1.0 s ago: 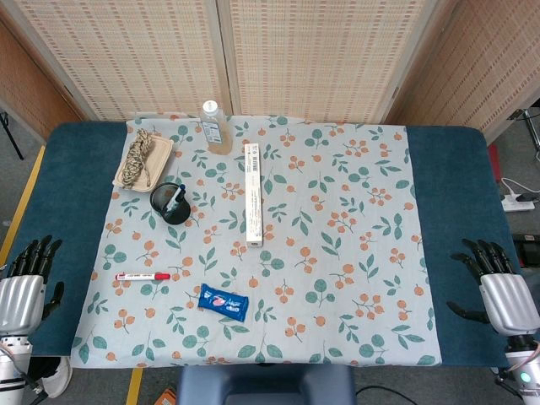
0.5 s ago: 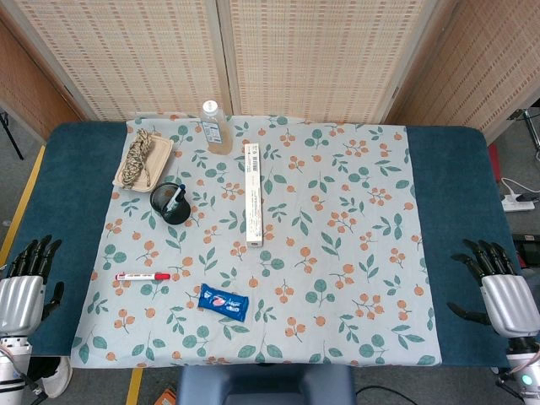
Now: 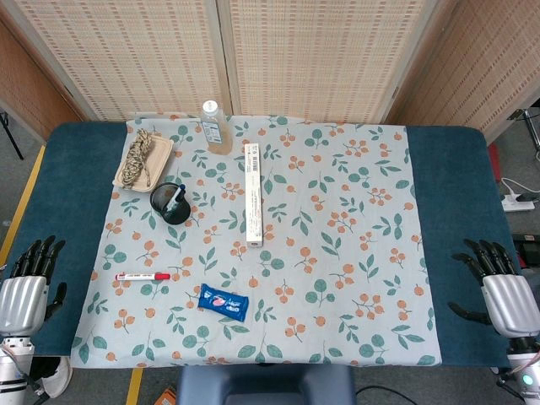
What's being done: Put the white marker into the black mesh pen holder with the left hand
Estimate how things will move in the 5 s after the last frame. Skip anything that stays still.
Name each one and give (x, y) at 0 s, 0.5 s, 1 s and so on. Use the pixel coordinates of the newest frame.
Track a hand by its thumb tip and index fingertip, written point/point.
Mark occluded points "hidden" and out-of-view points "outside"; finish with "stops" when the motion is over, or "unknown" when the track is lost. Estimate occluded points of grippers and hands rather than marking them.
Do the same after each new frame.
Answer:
white marker with red cap: (143, 277) (143, 277) (143, 277) (143, 277) (143, 277) (143, 277) (143, 277) (142, 277) (142, 277) (145, 258) (144, 218)
left robot hand: (64, 283)/(64, 241) (121, 283)/(128, 243) (149, 279)/(158, 250) (145, 283)/(153, 263) (151, 281)/(157, 265) (154, 281)/(158, 267) (157, 280)/(160, 266) (157, 280)/(160, 269) (156, 278)/(158, 268) (155, 261)/(160, 251) (151, 218)/(155, 208)
right robot hand: (449, 304)/(451, 256) (451, 304)/(455, 256) (452, 303)/(456, 255) stops

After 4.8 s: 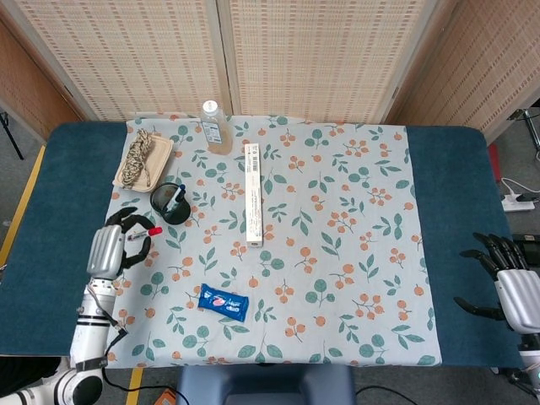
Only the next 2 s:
white marker with red cap: (139, 235) (151, 191) (167, 191) (173, 201) (175, 202)
left robot hand: (148, 238)/(154, 229) (154, 189)/(157, 177) (168, 190)/(172, 176) (169, 197)/(174, 159) (157, 193)/(160, 154)

